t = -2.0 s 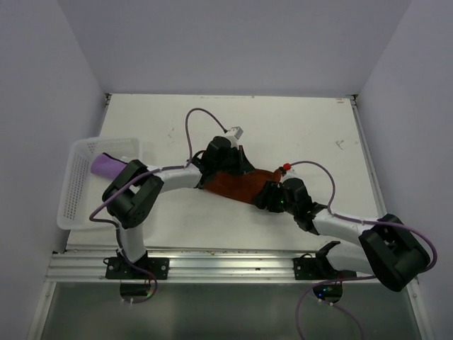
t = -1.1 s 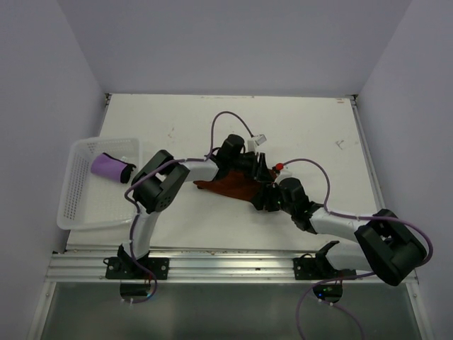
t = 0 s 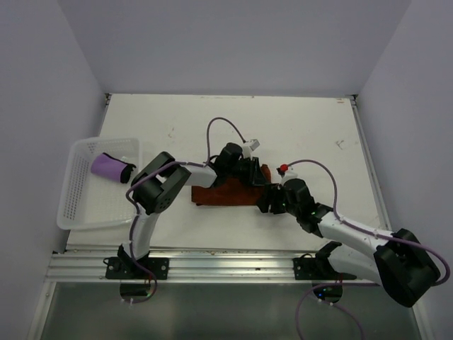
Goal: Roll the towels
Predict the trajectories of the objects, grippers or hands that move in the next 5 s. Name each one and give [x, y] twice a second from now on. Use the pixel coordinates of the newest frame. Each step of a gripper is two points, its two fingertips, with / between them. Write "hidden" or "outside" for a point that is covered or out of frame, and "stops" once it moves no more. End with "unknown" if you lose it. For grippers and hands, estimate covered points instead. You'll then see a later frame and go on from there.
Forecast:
rust-brown towel: [233, 189] [230, 190] [228, 191] [227, 192] [227, 194] [230, 197] [243, 206] [251, 209] stops
robot's left gripper: [264, 182]/[267, 183] [260, 184]/[263, 184] [258, 186]/[261, 186] [258, 186]/[261, 187] [258, 187]/[261, 188] [259, 190]/[263, 191] [257, 189]/[263, 190] [255, 179]/[263, 181] [253, 178]/[261, 179] [246, 173]/[254, 174] [244, 170]/[252, 171]
robot's right gripper: [256, 202]/[269, 201] [264, 201]/[274, 202] [264, 200]/[274, 204] [258, 199]/[266, 203] [256, 200]/[260, 202] [265, 206]/[265, 206] [282, 215]/[282, 215] [288, 219]/[288, 219] [288, 217]/[288, 217] [289, 214]/[289, 214] [292, 213]/[292, 213]

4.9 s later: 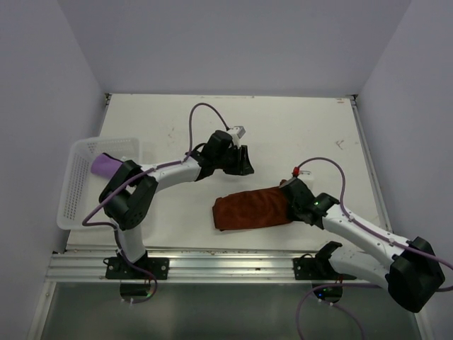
rust-brown towel: [253, 208] [253, 208] [253, 208] [253, 208] [253, 208] [253, 208] [253, 208] [247, 209] [243, 209] stops
robot's left gripper: [244, 170]/[253, 171] [239, 169]/[248, 170] [237, 169]/[247, 170] [238, 167]/[247, 168] [236, 166]/[246, 167] [236, 166]/[246, 167] [235, 163]/[245, 164] [233, 164]/[244, 166] [243, 161]/[253, 163] [258, 169]/[265, 172] [277, 181]/[280, 185]
robot's right gripper: [292, 213]/[292, 213] [292, 213]/[292, 213] [288, 213]/[289, 213] [287, 213]/[287, 213] [286, 213]/[286, 213] [284, 215]/[284, 215] [283, 215]/[283, 215] [277, 216]/[278, 216] [271, 218]/[271, 218] stops

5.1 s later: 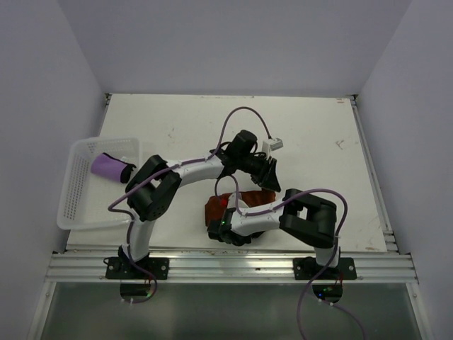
rust-brown towel: [241, 210] [241, 210] [241, 210] [241, 210] [242, 210] [241, 211] [239, 212] [238, 213] [237, 214] [236, 215] [235, 219]
robot's left gripper: [277, 187]/[280, 190] [274, 192]/[277, 195] [270, 194]/[275, 197] [270, 192]/[275, 195] [270, 191]/[275, 194] [269, 191]/[274, 194] [265, 192]/[270, 195] [264, 192]/[268, 195] [263, 192]/[268, 195] [263, 191]/[267, 194] [248, 180]/[254, 181]
robot's right gripper: [269, 220]/[269, 220] [269, 220]/[269, 220] [269, 220]/[269, 220] [266, 223]/[269, 221] [262, 230]/[268, 226] [267, 232]/[278, 229] [267, 220]/[281, 222] [269, 213]/[282, 218] [263, 219]/[274, 222] [265, 221]/[267, 221] [264, 225]/[266, 225]

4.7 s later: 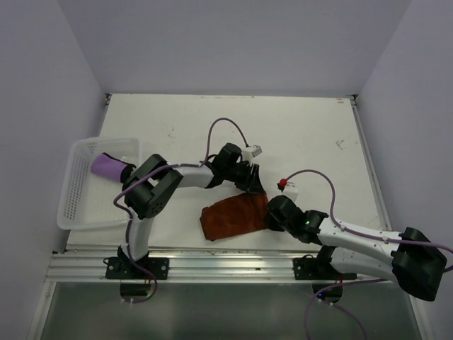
rust-brown towel: [235, 216] [235, 221] [234, 223] [234, 223] [233, 224] [232, 225] [232, 226] stops
robot's left gripper: [258, 189]/[263, 191] [246, 177]/[253, 179] [244, 170]/[252, 172] [243, 170]/[251, 171] [244, 169]/[252, 171] [250, 193]/[257, 196] [245, 203]/[252, 206] stops
robot's right gripper: [265, 220]/[267, 221] [266, 226]/[268, 225] [264, 224]/[266, 223] [256, 226]/[258, 225] [252, 231]/[254, 229] [248, 232]/[249, 231] [249, 234]/[250, 233] [248, 236]/[251, 232] [246, 241]/[255, 233] [245, 238]/[258, 231] [250, 228]/[265, 226]

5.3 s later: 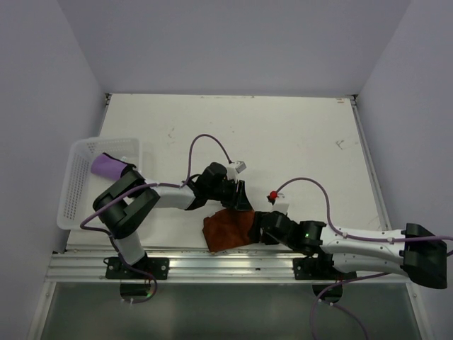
rust-brown towel: [231, 229] [231, 229] [233, 229] [240, 223] [245, 215] [244, 216] [239, 220] [234, 221] [231, 222] stops
robot's left gripper: [246, 206]/[251, 208] [245, 206]/[250, 208] [240, 193]/[248, 196] [238, 171]/[247, 174] [233, 171]/[242, 173] [226, 168]/[236, 170] [226, 169]/[235, 171] [232, 172]/[241, 174] [242, 193]/[249, 195] [236, 207]/[244, 210] [236, 207]/[243, 210]
robot's right gripper: [249, 234]/[264, 233] [246, 235]/[255, 234] [251, 235]/[256, 234] [258, 229]/[263, 229] [263, 221]/[268, 221] [261, 223]/[266, 222] [255, 226]/[259, 224] [246, 230]/[249, 227] [244, 231]/[246, 228] [243, 232]/[245, 228] [241, 236]/[245, 228]

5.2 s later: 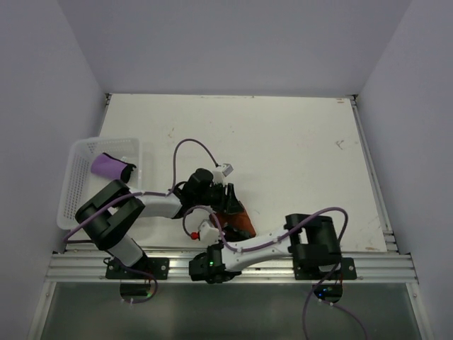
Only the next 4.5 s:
robot's left gripper: [235, 207]/[242, 210] [235, 207]/[242, 210] [235, 207]/[242, 209] [234, 207]/[241, 209] [228, 207]/[236, 210] [219, 202]/[228, 203] [213, 186]/[222, 186] [220, 177]/[229, 177] [231, 196]/[239, 198] [228, 205]/[236, 206]
robot's right gripper: [238, 243]/[247, 231] [232, 240]/[245, 230] [241, 224]/[256, 222] [237, 232]/[251, 230] [239, 232]/[242, 231] [240, 234]/[243, 233] [246, 233]/[249, 231] [241, 226]/[243, 224] [239, 225]/[240, 223] [237, 230]/[242, 223]

